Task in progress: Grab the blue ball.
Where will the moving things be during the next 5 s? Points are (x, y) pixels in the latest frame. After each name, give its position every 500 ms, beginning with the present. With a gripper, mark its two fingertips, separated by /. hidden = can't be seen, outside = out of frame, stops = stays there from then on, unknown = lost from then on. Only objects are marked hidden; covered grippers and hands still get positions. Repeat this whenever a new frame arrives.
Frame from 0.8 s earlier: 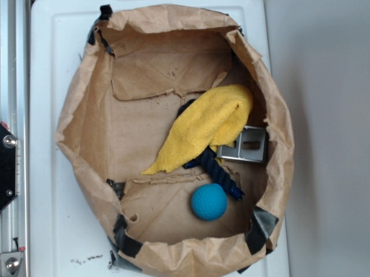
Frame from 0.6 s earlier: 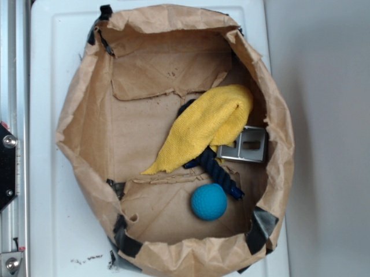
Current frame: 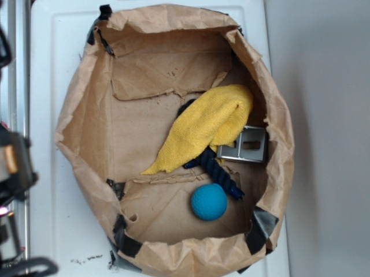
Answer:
blue ball: (209, 202) (209, 202) (209, 202) (209, 202) hidden hidden hidden hidden hidden hidden (117, 150)
black robot gripper: outside (119, 179)/(75, 124) (152, 185)/(111, 124) (190, 173)/(147, 113) (202, 181)/(161, 124) (209, 196)/(171, 142) (216, 212)/(181, 160) (216, 216)/(188, 175) (211, 211)/(189, 179) (166, 189)/(145, 154) (124, 168)/(104, 130)

